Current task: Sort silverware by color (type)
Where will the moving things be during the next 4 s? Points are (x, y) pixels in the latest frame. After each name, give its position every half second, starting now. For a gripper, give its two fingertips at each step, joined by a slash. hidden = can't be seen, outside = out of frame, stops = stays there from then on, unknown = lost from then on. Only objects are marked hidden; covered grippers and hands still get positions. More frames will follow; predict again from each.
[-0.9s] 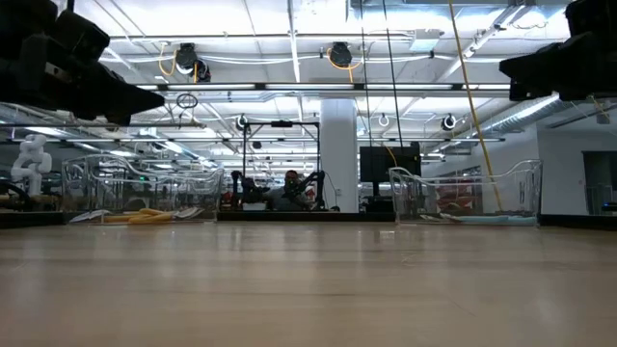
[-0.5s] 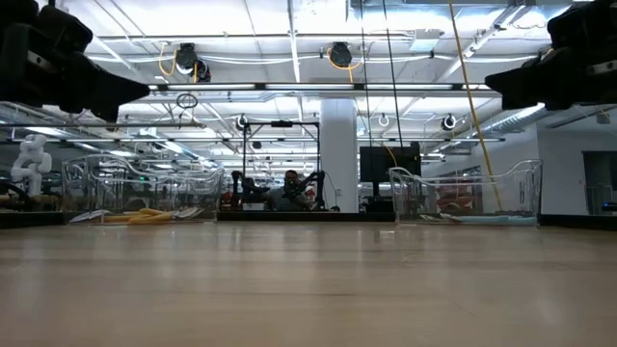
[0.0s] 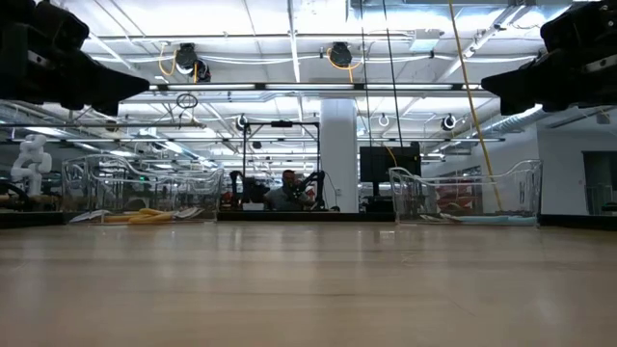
robot's left gripper: (147, 88)/(147, 88) (154, 100)/(154, 100) (149, 97)/(149, 97) stops

